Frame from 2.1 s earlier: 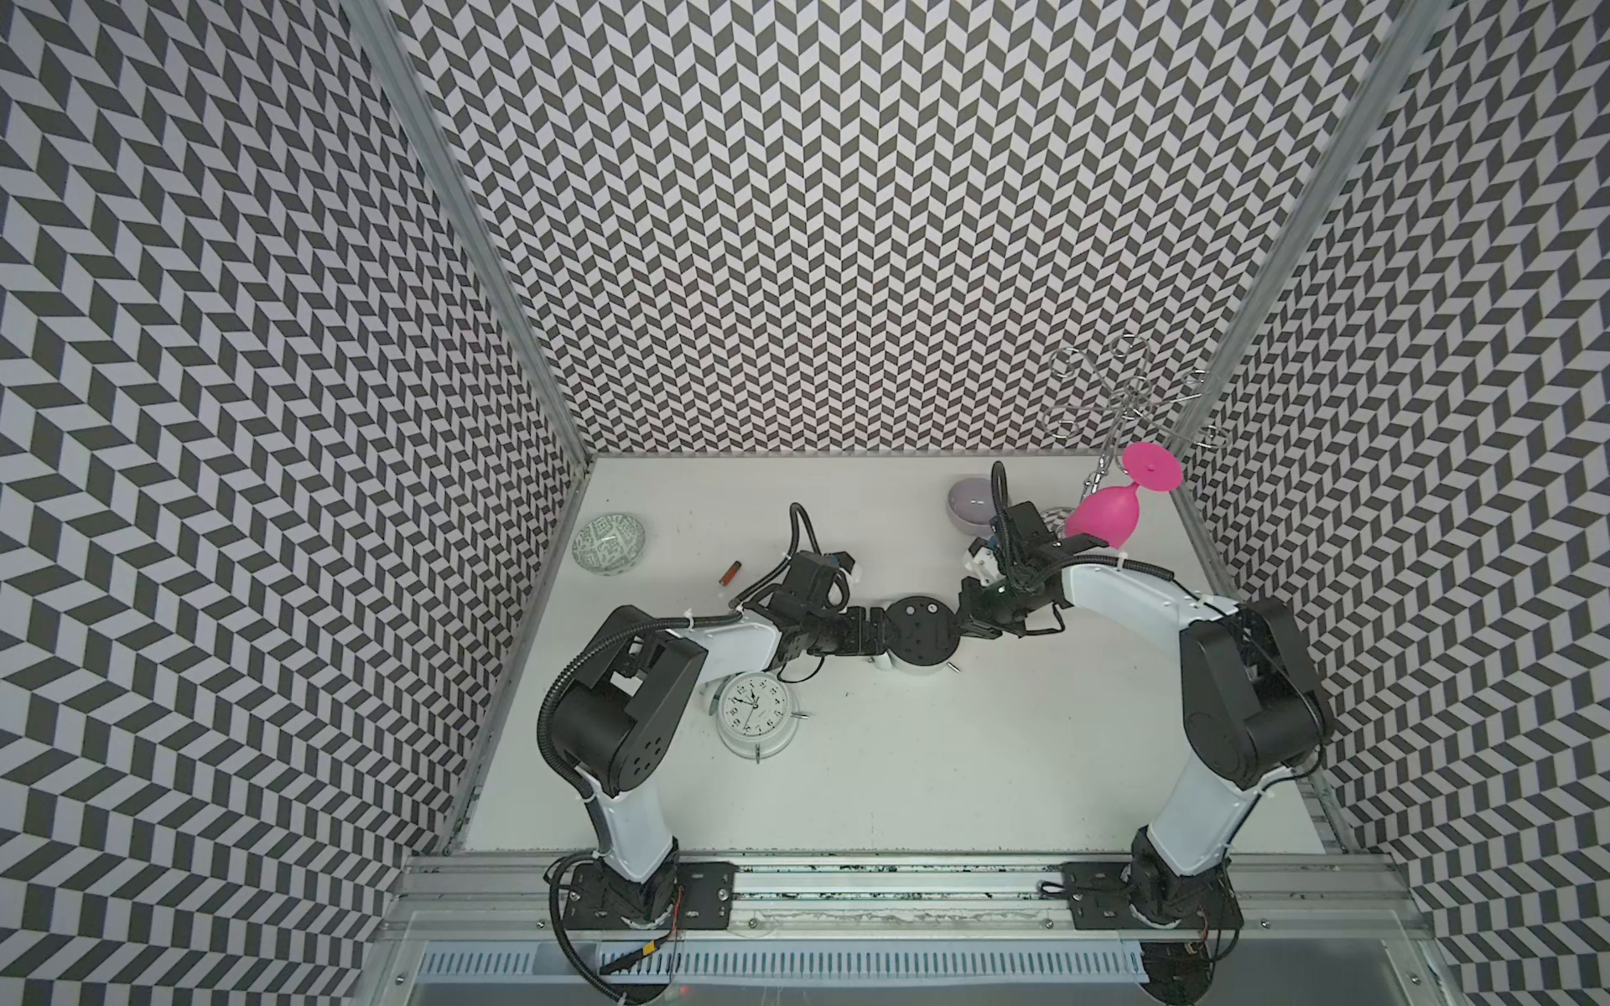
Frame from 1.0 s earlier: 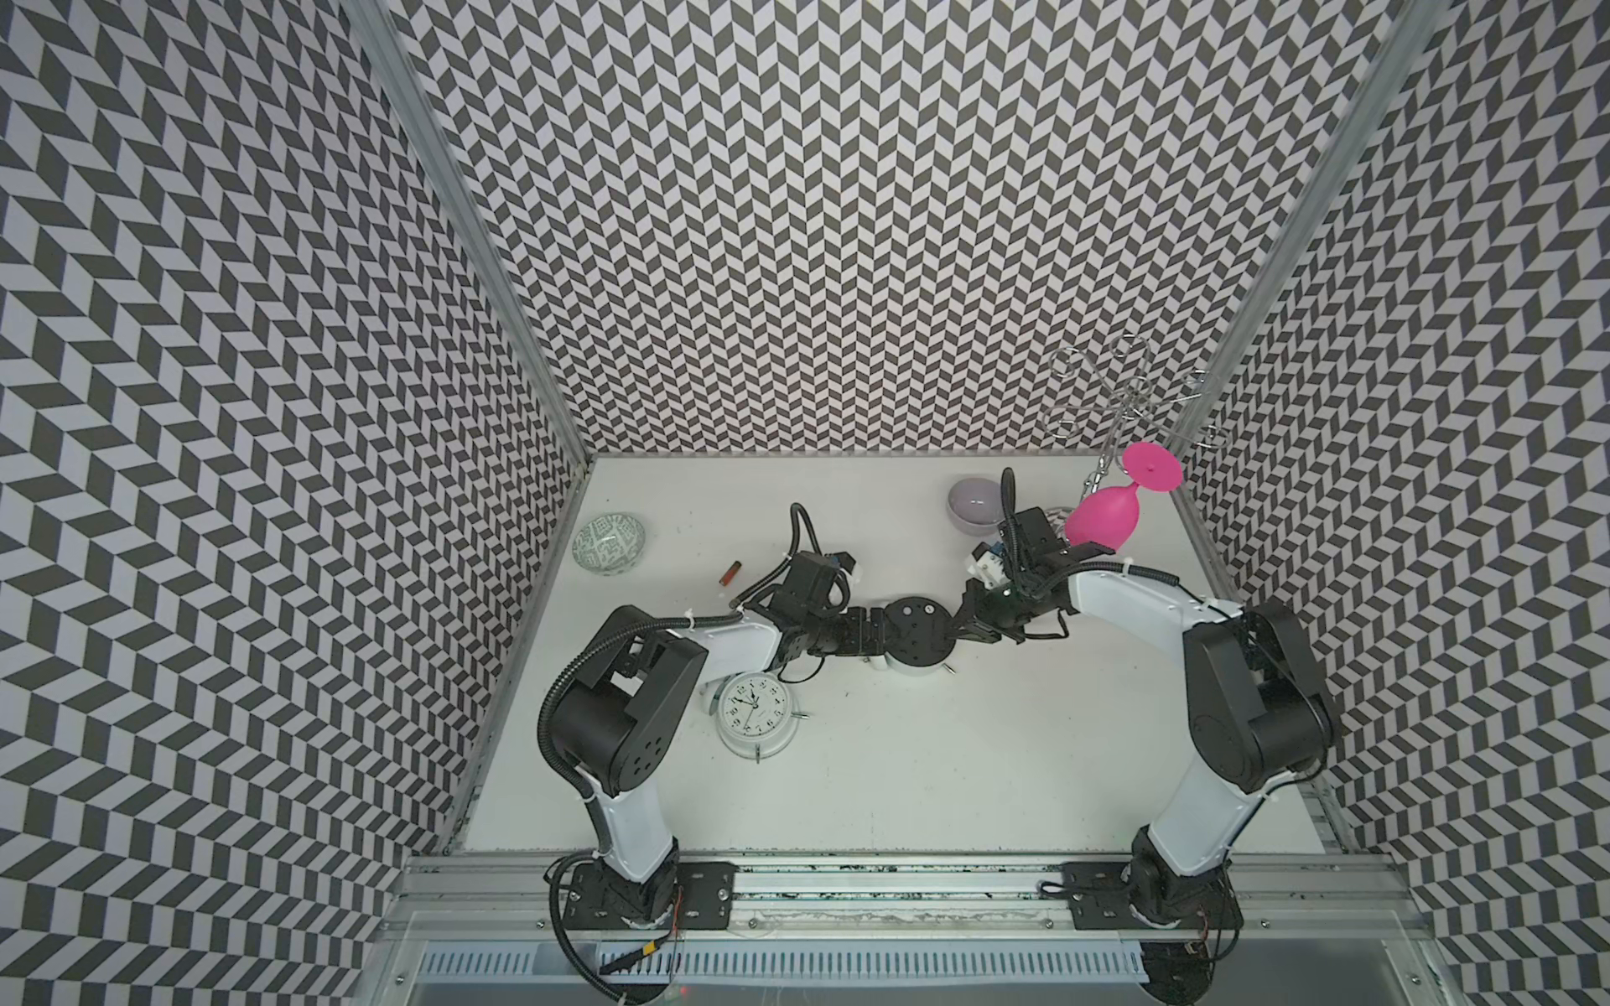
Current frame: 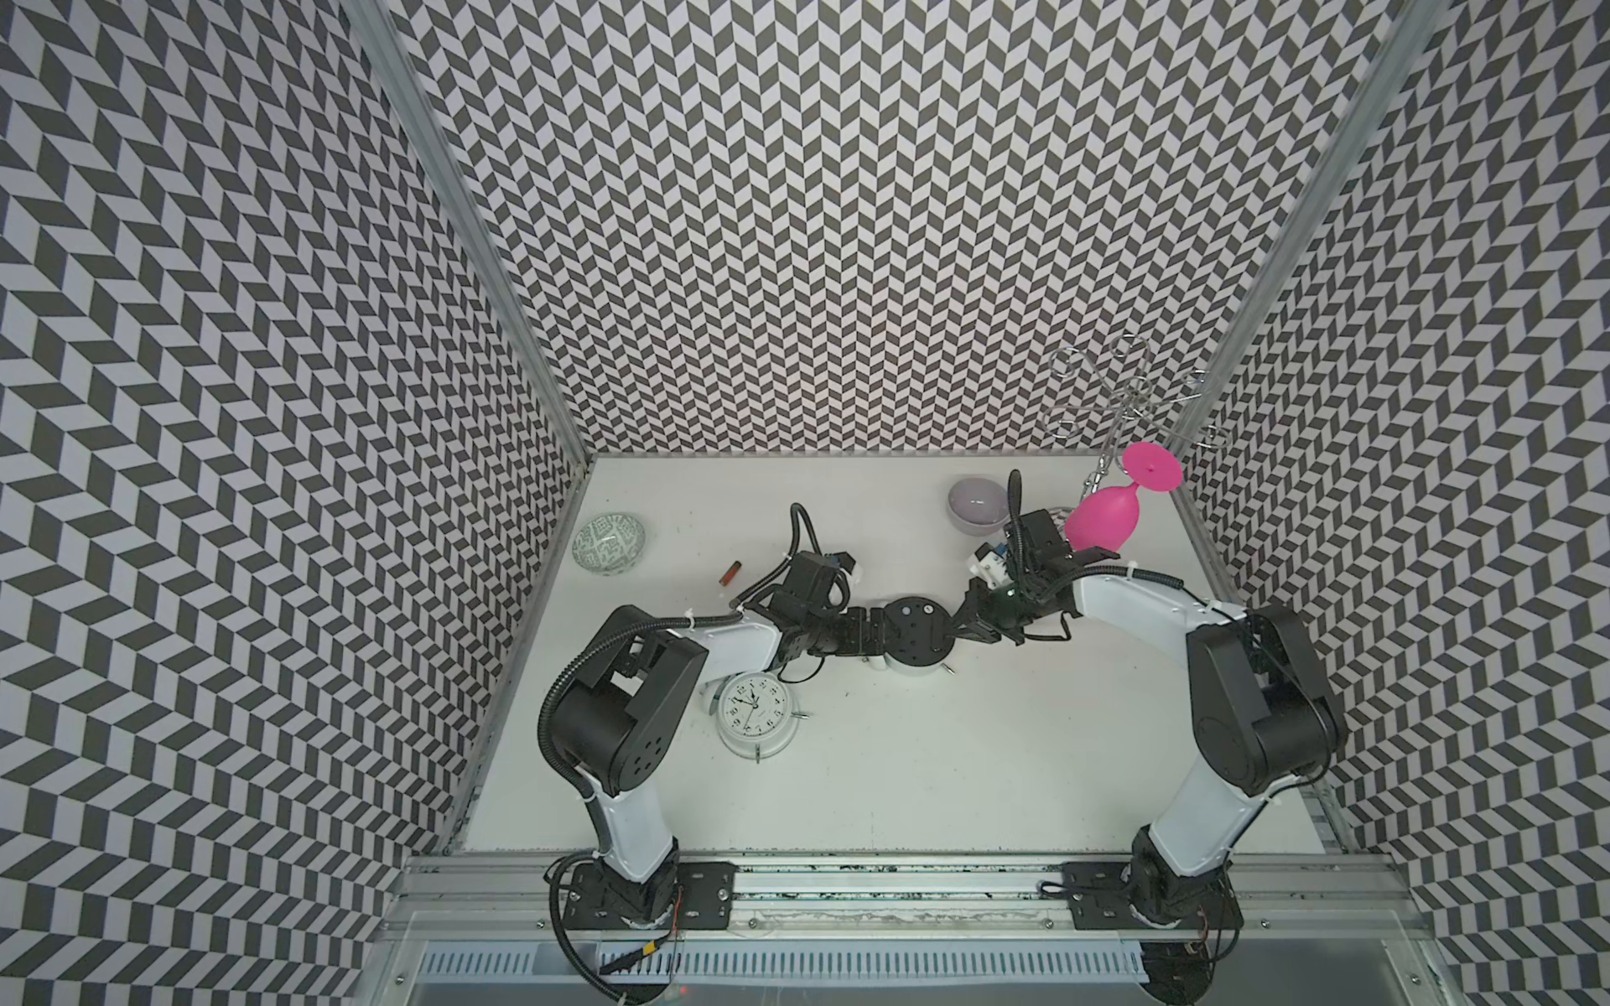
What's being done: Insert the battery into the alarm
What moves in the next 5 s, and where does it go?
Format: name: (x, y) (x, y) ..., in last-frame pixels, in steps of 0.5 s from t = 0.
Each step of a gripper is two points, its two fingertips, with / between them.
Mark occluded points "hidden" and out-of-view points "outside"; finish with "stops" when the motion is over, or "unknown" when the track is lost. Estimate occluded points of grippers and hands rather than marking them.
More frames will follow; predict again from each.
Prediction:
robot's left gripper: (858, 637)/(900, 635) (858, 637)/(900, 635) (858, 637)/(900, 635) (858, 638)/(900, 636) (860, 638)/(901, 637) (860, 639)/(901, 637) (860, 639)/(901, 637) (860, 639)/(901, 637) (860, 639)/(902, 636) (858, 638)/(899, 634) (845, 631)/(866, 625)

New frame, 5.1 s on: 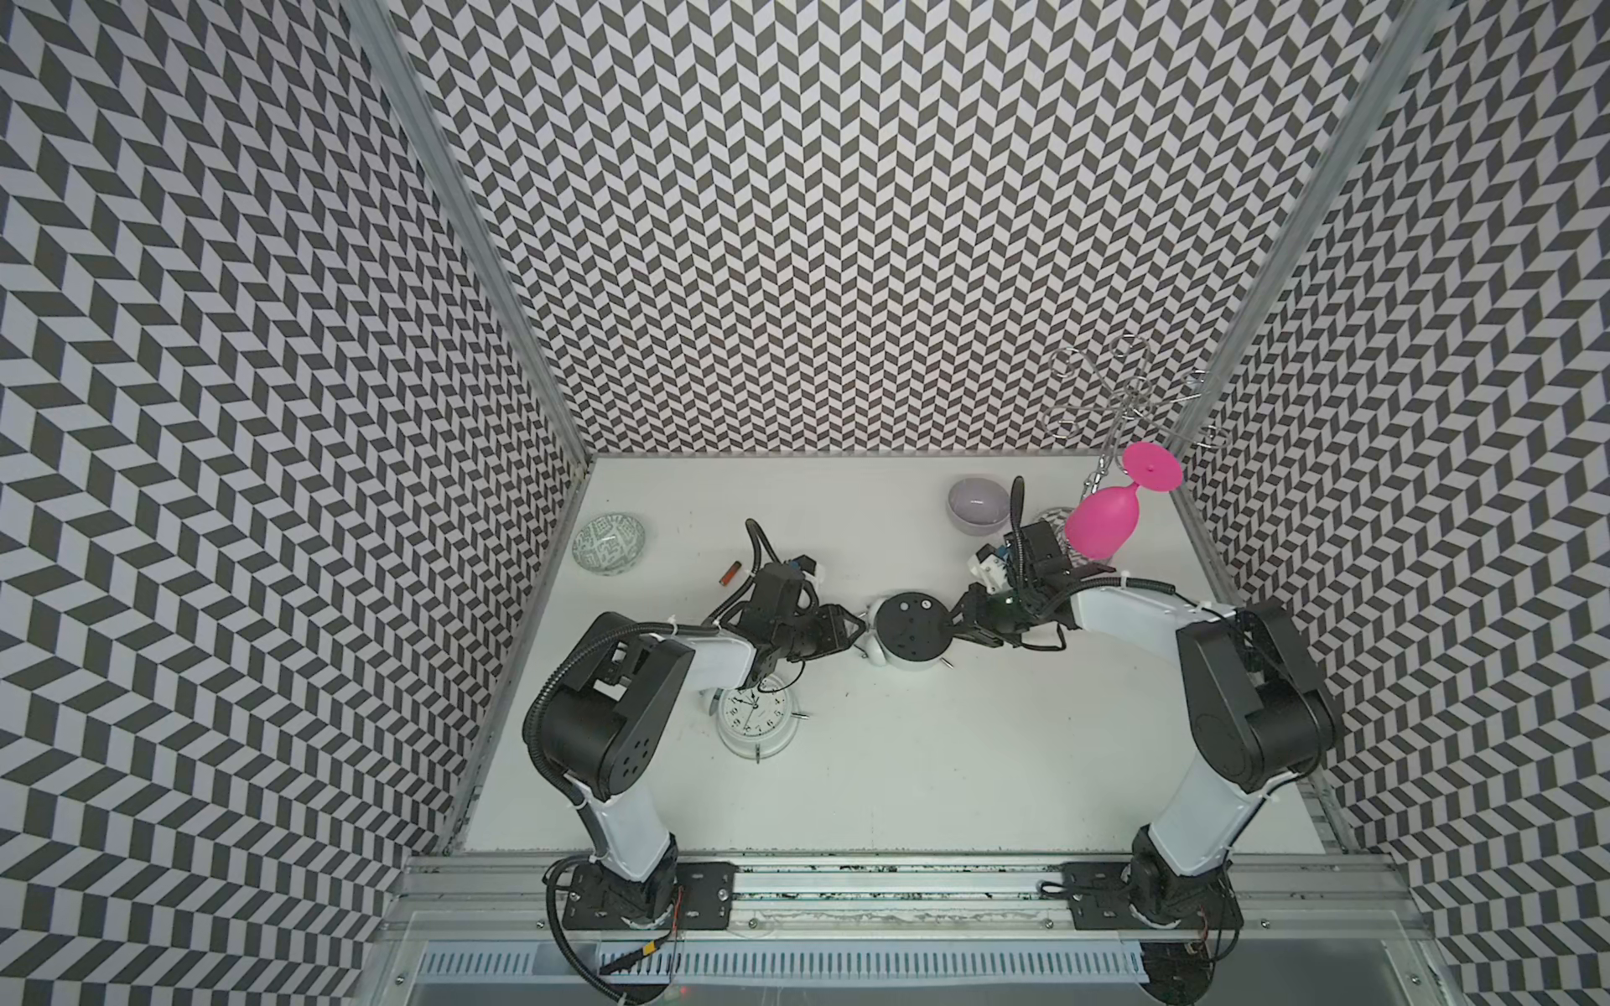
white twin-bell alarm clock: (906, 629) (906, 629) (882, 593) hidden hidden (830, 558) stops
white twin-bell alarm clock: (752, 707) (752, 707) (752, 707) (752, 707) (752, 707) (752, 707) (752, 707) (791, 708) (830, 709) (860, 704) (860, 704)
black battery cover: (933, 626) (933, 626) (907, 595) hidden hidden hidden hidden hidden hidden hidden hidden
robot's left gripper: (848, 632)/(865, 627) (860, 632)/(862, 631) (850, 592)/(852, 591) (838, 531)/(840, 531) (882, 555)/(884, 555) (870, 556)/(906, 560) (774, 556)/(832, 543) (714, 701)/(755, 660) (766, 698)/(798, 669) (798, 659)/(830, 646) (805, 644)/(829, 646)
robot's right gripper: (941, 628)/(951, 633) (940, 628)/(950, 633) (937, 600)/(960, 609) (940, 607)/(964, 613) (950, 621)/(973, 624) (954, 627)/(977, 629) (926, 631)/(948, 630) (894, 638)/(915, 634) stops

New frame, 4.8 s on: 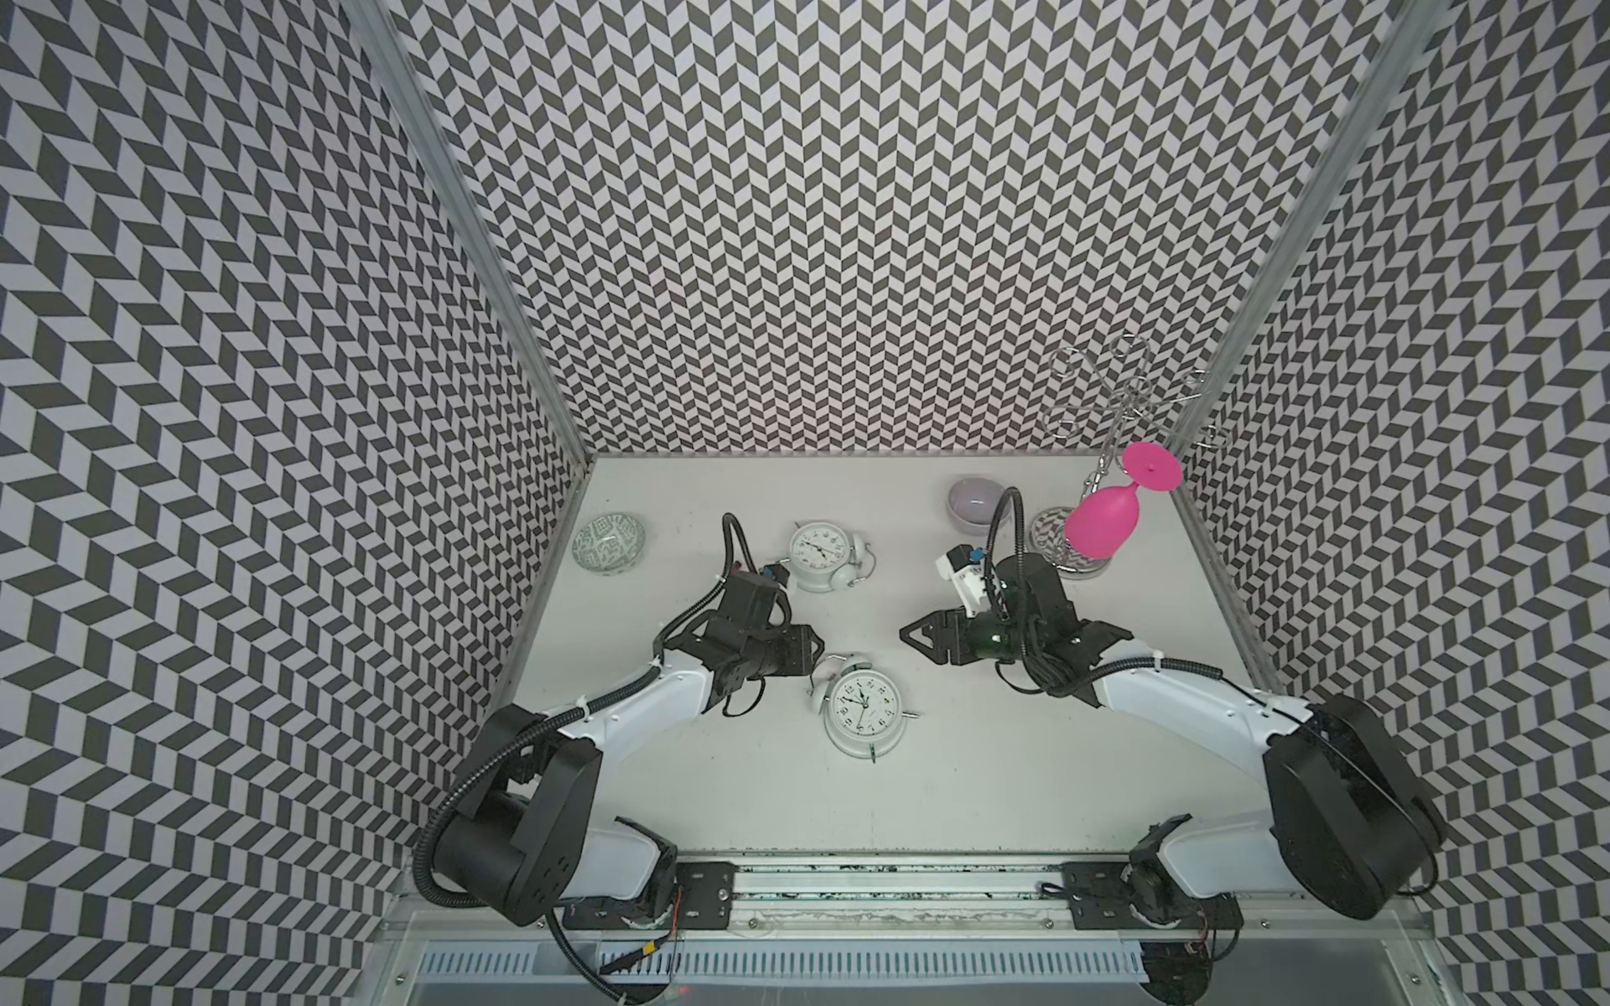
white twin-bell alarm clock: (860, 704) (860, 704) (860, 704) (863, 682) (845, 631) (890, 619) (911, 656) (901, 654) stops
robot's left gripper: (799, 647)/(823, 647) (804, 653)/(829, 657) (816, 665)/(828, 667) (818, 657)/(821, 658) (828, 604)/(830, 606) (894, 608)/(896, 610) (925, 674)/(925, 677) (919, 703)/(919, 706) (896, 698)/(902, 733) (830, 622)/(882, 666) (787, 631)/(842, 642)
robot's right gripper: (900, 635)/(921, 631) (908, 631)/(929, 628) (909, 631)/(929, 628) (912, 633)/(932, 630) (916, 631)/(936, 628) (954, 617)/(973, 619) (959, 617)/(977, 619) (964, 618)/(982, 621) (964, 618)/(982, 620) (906, 589)/(931, 586) (862, 597)/(882, 590)

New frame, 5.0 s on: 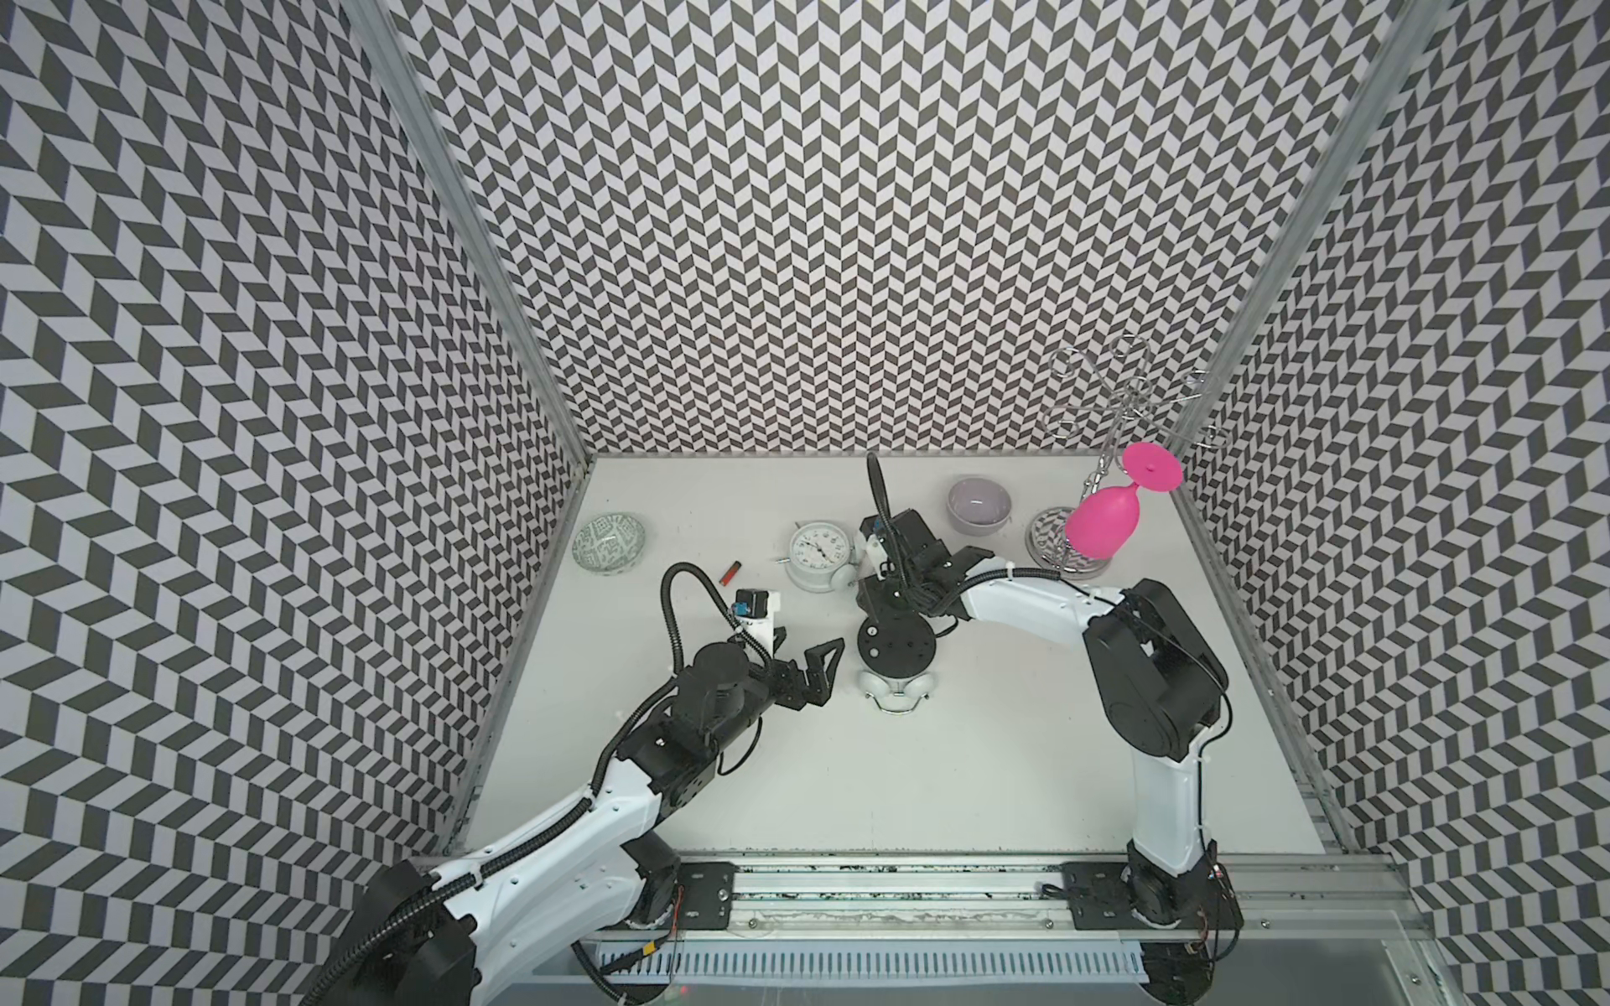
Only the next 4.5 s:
white twin-bell alarm clock: (896, 654) (911, 687) (913, 687) (912, 683) (909, 673) (909, 676) stops
robot's left gripper: (787, 631)/(842, 642) (810, 662)/(861, 668) (872, 731)/(904, 729) (876, 745)/(891, 740) (865, 709)/(866, 708) (862, 696)/(864, 696) stops
robot's right gripper: (862, 597)/(882, 590) (932, 632)/(948, 629) (960, 641)/(981, 641) (957, 633)/(978, 632) (958, 632)/(978, 631) (951, 639)/(971, 636) (923, 667)/(944, 662) stops

